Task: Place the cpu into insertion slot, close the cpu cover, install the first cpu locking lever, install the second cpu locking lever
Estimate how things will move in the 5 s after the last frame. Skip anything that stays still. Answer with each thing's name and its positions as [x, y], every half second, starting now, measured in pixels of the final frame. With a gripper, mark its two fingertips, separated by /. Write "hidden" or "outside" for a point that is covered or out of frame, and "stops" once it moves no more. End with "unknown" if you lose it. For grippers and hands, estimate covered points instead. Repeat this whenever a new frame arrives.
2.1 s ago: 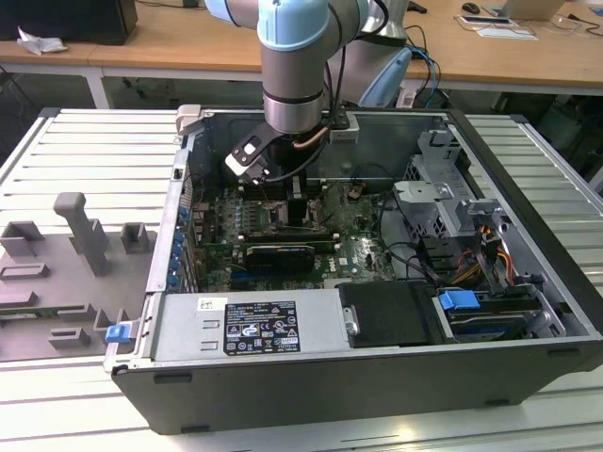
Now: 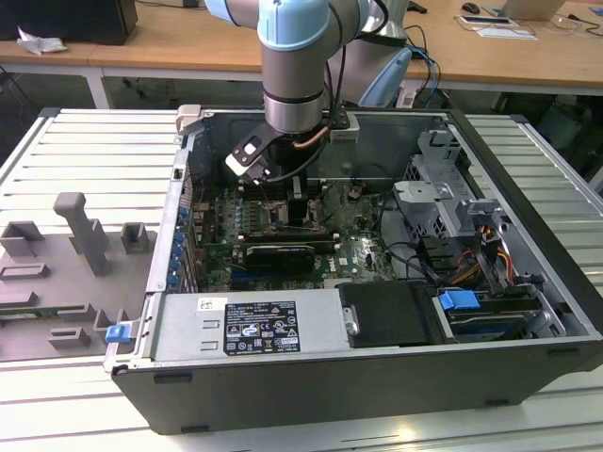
gripper: [296, 226]/[294, 208] [296, 226]/[294, 208] [296, 227]/[294, 208] [296, 227]/[294, 208] [296, 228]/[294, 206] [296, 225]/[294, 204] [296, 221]/[295, 208] [296, 213]/[296, 213] [296, 212]/[296, 211] [296, 210]/[296, 210] [301, 210]/[301, 210]

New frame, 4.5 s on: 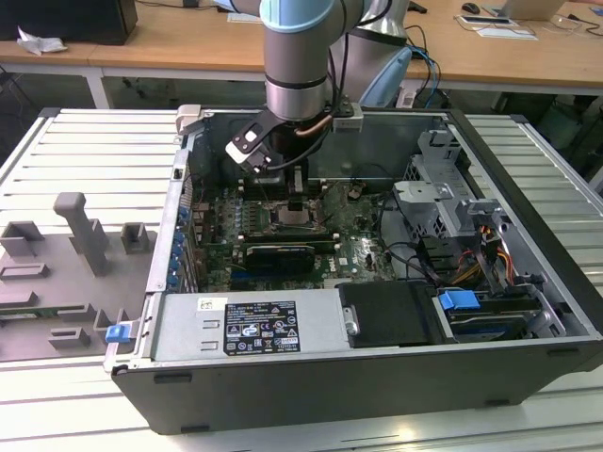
gripper: [296, 210]/[296, 210] [301, 210]/[301, 210] [302, 207]/[302, 206] [303, 193]/[303, 193] [312, 191]/[312, 191] [323, 187]/[323, 187] [337, 186]/[337, 186] [347, 186]/[347, 186] [350, 186]/[350, 186] [353, 187]/[353, 187] [355, 189]/[354, 189]

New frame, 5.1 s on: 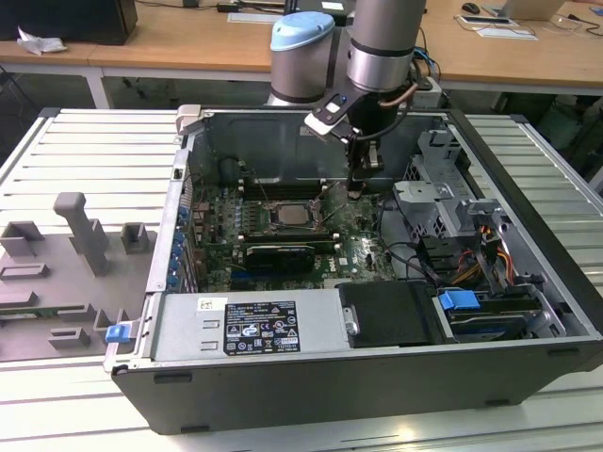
metal CPU socket cover: [331, 202] [326, 201] [321, 202] [314, 205] [308, 208] [301, 211] [295, 215] stops
gripper: [354, 190]/[354, 190] [348, 193]/[348, 192] [339, 193]/[339, 193] [327, 194]/[327, 194] [321, 195]/[321, 195] [315, 197]/[315, 196] [311, 197]/[311, 196] [306, 196]/[305, 196] [301, 196]/[301, 196] [296, 197]/[296, 196] [294, 197]/[294, 197]

